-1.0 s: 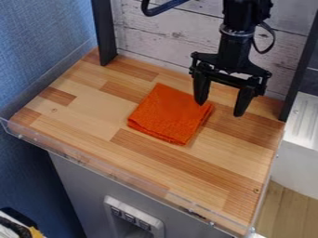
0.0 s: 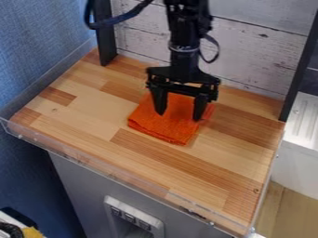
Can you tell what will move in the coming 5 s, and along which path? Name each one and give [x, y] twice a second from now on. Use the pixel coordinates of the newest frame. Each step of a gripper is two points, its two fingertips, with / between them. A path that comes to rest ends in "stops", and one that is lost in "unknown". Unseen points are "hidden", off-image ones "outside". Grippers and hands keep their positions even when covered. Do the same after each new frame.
folded orange cloth: [170, 114] [170, 114] [170, 114] [171, 114] [173, 112] [177, 107] [176, 104] [172, 102] [159, 103] [139, 106] [137, 105]
black robot gripper: [160, 114]/[196, 120] [149, 117]/[172, 120] [150, 115]/[155, 116] [151, 120]/[156, 121] [156, 118]/[160, 118] [160, 112]/[165, 112] [158, 107]/[163, 107] [154, 105]/[159, 106] [140, 101]/[149, 104] [114, 92]/[135, 98] [101, 82]/[129, 91]

